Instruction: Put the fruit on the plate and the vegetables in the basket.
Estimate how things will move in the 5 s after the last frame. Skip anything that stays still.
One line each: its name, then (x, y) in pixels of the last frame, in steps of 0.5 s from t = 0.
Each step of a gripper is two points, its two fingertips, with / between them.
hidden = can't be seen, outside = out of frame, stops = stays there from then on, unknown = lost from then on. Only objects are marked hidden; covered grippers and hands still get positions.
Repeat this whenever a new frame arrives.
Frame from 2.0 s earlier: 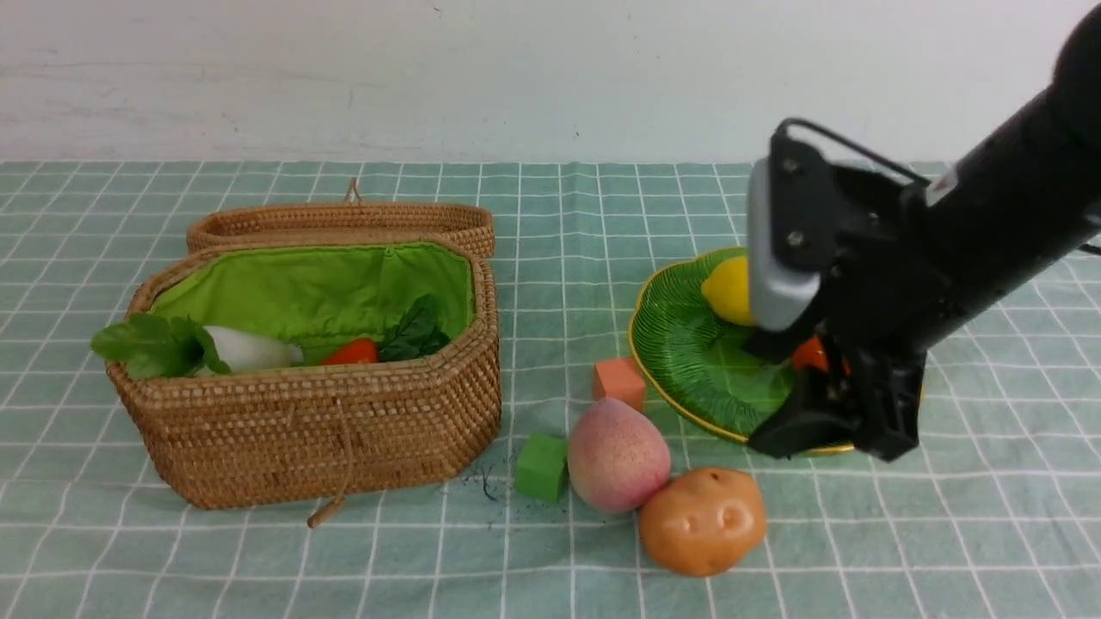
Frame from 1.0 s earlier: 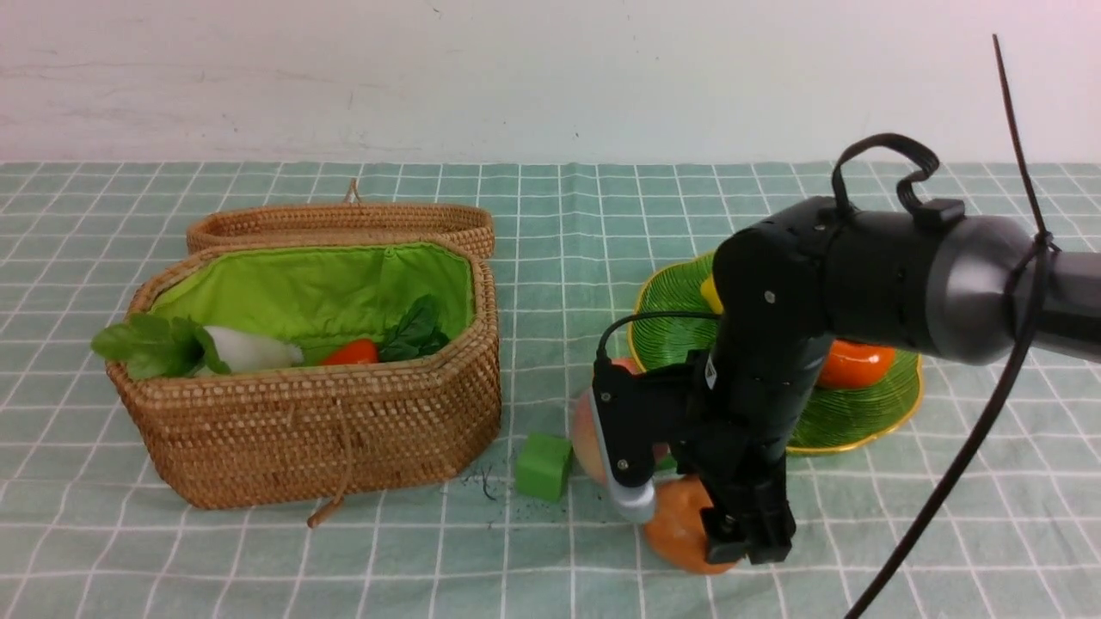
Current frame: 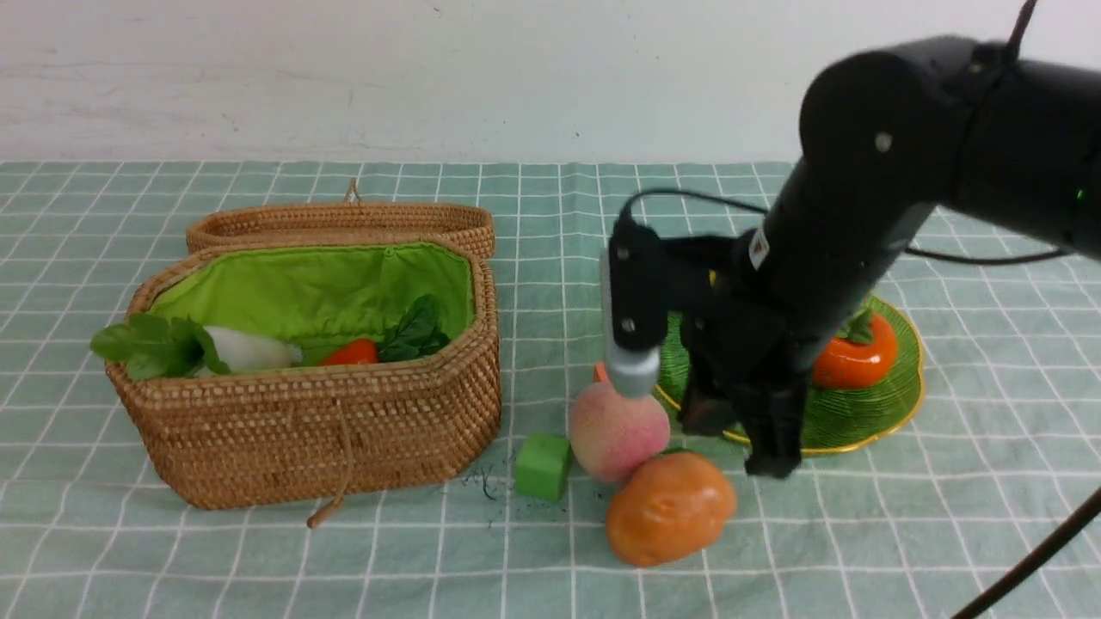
orange-brown potato: (669, 509) (683, 533) (697, 557) (710, 564) (723, 568) (537, 341) (330, 135) (355, 278) (400, 331) stops
robot's right gripper: (700, 444)/(698, 430) (668, 361)/(665, 344) (761, 583)/(732, 483) (731, 611)/(702, 510) outside/(710, 544) (516, 339)/(533, 255) (292, 231)/(344, 166) (319, 279)/(373, 208) (400, 247)/(450, 175) (601, 386)/(656, 332) (586, 447)/(644, 402)

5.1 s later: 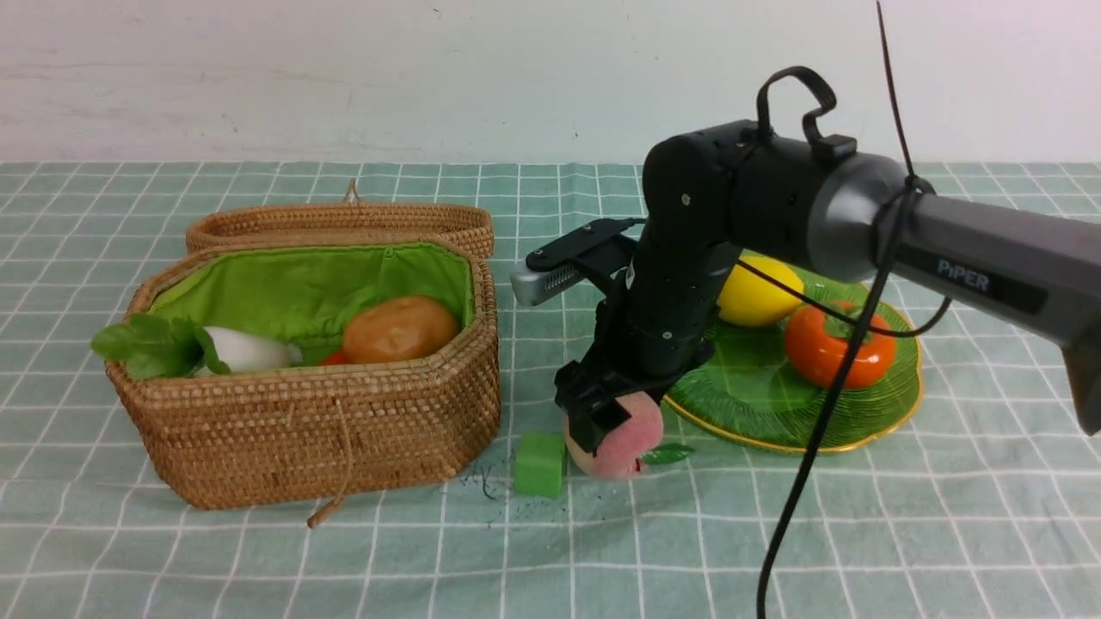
pink peach with leaf: (614, 432) (621, 437) (676, 369) (717, 320) (706, 340) (689, 328) (691, 334) (694, 338) (688, 335) (682, 333) (680, 332)
robot's right gripper: (584, 448)/(641, 404) (599, 455)/(651, 412) (642, 363)/(695, 318) (690, 333)/(749, 303) (736, 305)/(802, 274) (954, 169)/(969, 162) (1025, 416)/(1025, 416) outside outside outside outside

